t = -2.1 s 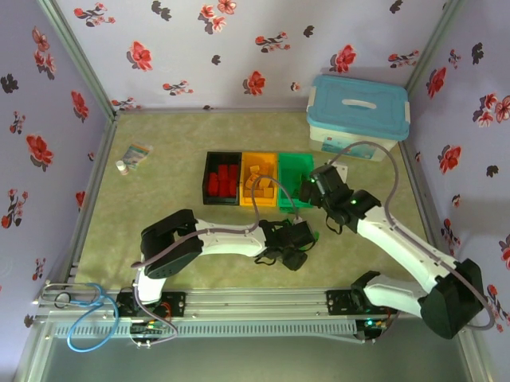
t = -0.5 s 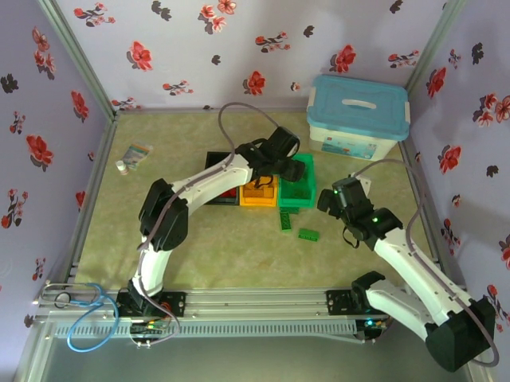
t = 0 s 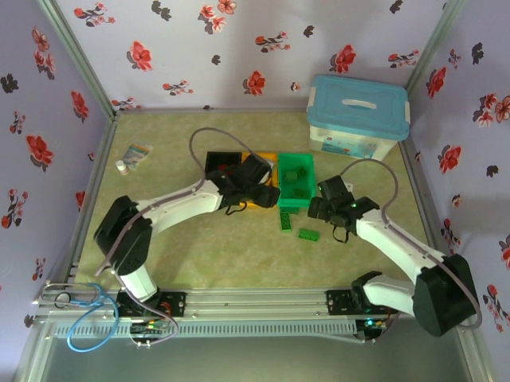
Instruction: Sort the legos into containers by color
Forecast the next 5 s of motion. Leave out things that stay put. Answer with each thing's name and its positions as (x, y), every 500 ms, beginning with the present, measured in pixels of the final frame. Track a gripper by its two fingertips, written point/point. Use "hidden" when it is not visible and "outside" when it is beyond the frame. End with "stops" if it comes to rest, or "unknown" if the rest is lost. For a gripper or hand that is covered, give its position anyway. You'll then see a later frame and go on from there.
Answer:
green bin: (296, 181) (296, 181) (295, 175) (295, 173) stops
small green lego brick: (291, 176) (291, 176) (289, 171) (288, 169) (288, 169) (287, 167) hidden hidden hidden hidden (286, 166)
green lego brick: (289, 210) (289, 210) (290, 208) hidden hidden hidden hidden hidden hidden (295, 163) (295, 163)
robot's left gripper: (257, 188)/(274, 195) (250, 204)/(267, 210) (262, 211)/(278, 218) (277, 205)/(295, 211) (279, 207)/(298, 212) (283, 206)/(300, 211) (285, 201)/(301, 207) (284, 156)/(301, 160) (280, 157)/(300, 164) (258, 168)/(278, 174) (231, 192)/(252, 196)
robot's right gripper: (317, 208)/(342, 215) (312, 211)/(336, 215) (308, 202)/(331, 206) (328, 194)/(354, 203) (329, 198)/(355, 208) (331, 198)/(357, 208) (334, 197)/(360, 208) (333, 201)/(358, 211) (326, 205)/(351, 214) (303, 216)/(328, 218) (283, 218)/(303, 217)

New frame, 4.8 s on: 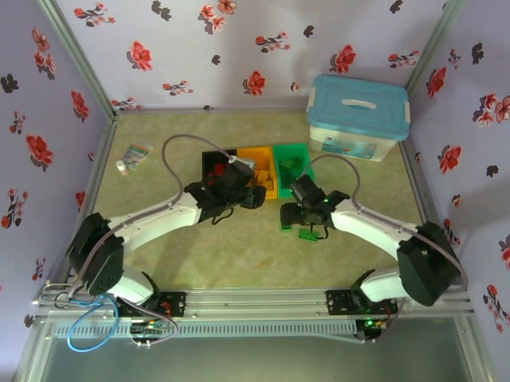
green lego brick: (285, 221) (285, 222) (285, 213) (290, 187) (294, 168) (293, 168) (292, 167) (292, 167) (292, 167) (292, 167) hidden
robot's left gripper: (240, 186)/(261, 191) (222, 199)/(243, 202) (216, 202)/(237, 205) (215, 209)/(235, 212) (224, 219)/(245, 224) (267, 219)/(286, 230) (302, 226)/(318, 242) (303, 229)/(314, 248) (305, 234)/(308, 239) (294, 198)/(299, 203) (298, 154)/(303, 157)
robot's right gripper: (287, 216)/(309, 215) (277, 219)/(294, 217) (278, 218)/(286, 217) (292, 176)/(300, 175) (285, 161)/(308, 159) (308, 169)/(337, 171) (330, 178)/(360, 186) (335, 184)/(365, 194) (337, 186)/(366, 196) (341, 192)/(369, 204) (334, 204)/(360, 216)

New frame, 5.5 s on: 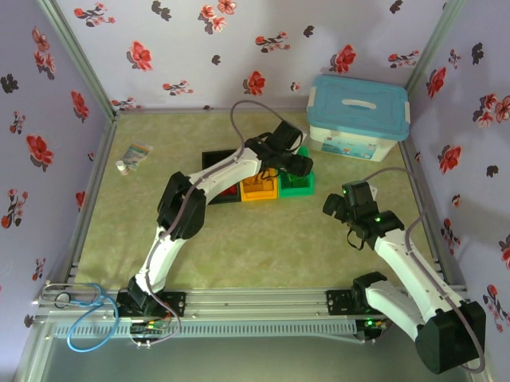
robot's left gripper: (289, 160)/(306, 167) (264, 146)/(285, 156) (170, 156)/(201, 157) (131, 191)/(162, 187) (118, 210)/(148, 201) (108, 215)/(137, 200) (111, 212)/(139, 196) (120, 194)/(149, 183) (136, 185)/(165, 180) (146, 181)/(176, 181) (142, 181)/(171, 181)
robot's right gripper: (333, 203)/(360, 215) (331, 196)/(359, 206) (349, 178)/(381, 185) (365, 199)/(395, 211) (364, 204)/(394, 216) (367, 200)/(396, 214) (373, 196)/(401, 213) (367, 193)/(394, 208) (366, 185)/(392, 200) (347, 180)/(375, 187) (348, 176)/(376, 183)

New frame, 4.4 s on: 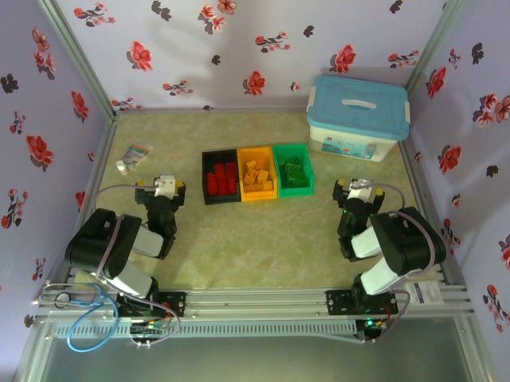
robot's left gripper: (145, 181)/(174, 180) (147, 181)/(177, 182) (130, 175)/(159, 170) (143, 177)/(171, 176) stops
robot's right gripper: (347, 180)/(375, 187) (347, 180)/(375, 186) (353, 171)/(380, 180) (342, 173)/(369, 178) stops

